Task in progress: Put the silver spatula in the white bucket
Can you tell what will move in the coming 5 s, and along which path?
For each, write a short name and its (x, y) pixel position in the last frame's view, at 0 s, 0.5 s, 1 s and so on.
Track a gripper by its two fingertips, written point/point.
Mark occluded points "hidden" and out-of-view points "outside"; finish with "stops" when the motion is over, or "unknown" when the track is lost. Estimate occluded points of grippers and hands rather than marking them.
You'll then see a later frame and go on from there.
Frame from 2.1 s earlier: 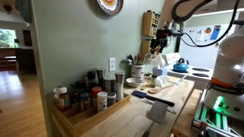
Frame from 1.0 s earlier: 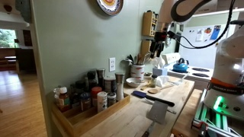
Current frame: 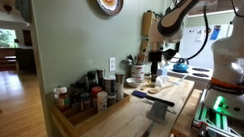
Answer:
silver spatula with dark handle: (154, 120) (154, 120) (154, 120) (154, 120) (154, 120) (153, 118) (150, 114) (147, 110) (144, 92) (156, 70) (155, 61)
gripper: (153, 82)/(154, 82) (156, 95)/(158, 95) (159, 101)/(162, 100) (158, 103)/(161, 101) (158, 104)/(161, 102) (159, 109)/(160, 108) (158, 107)/(158, 107) (155, 99)/(155, 98) (152, 79)/(152, 79) (161, 58)/(161, 57) (165, 37)/(165, 37)

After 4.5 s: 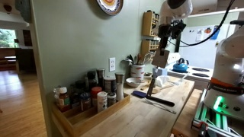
silver spatula with dark handle: (157, 68) (155, 60) (153, 52) (151, 44) (147, 45) (143, 49) (141, 53) (139, 57) (139, 59) (138, 60) (138, 61)
gripper: (162, 56)/(162, 56) (164, 36)/(164, 36) (157, 35)/(157, 35) (155, 34)/(155, 34) (151, 34)/(151, 35) (146, 37)/(145, 38) (143, 42)/(143, 43) (141, 46)/(141, 46) (139, 50)/(139, 51) (138, 54)/(137, 54) (137, 54)/(136, 54)

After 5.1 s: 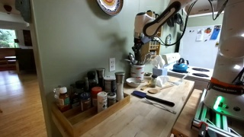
gripper: (137, 53)/(136, 54) (139, 49)/(135, 52) (146, 50)/(140, 53) (144, 54)/(141, 55) (140, 54)/(140, 54) (140, 54)/(140, 54) (140, 54)/(140, 54) (140, 55)/(140, 55) (141, 54)/(140, 54) (153, 48)/(148, 49) (160, 42)/(154, 43)

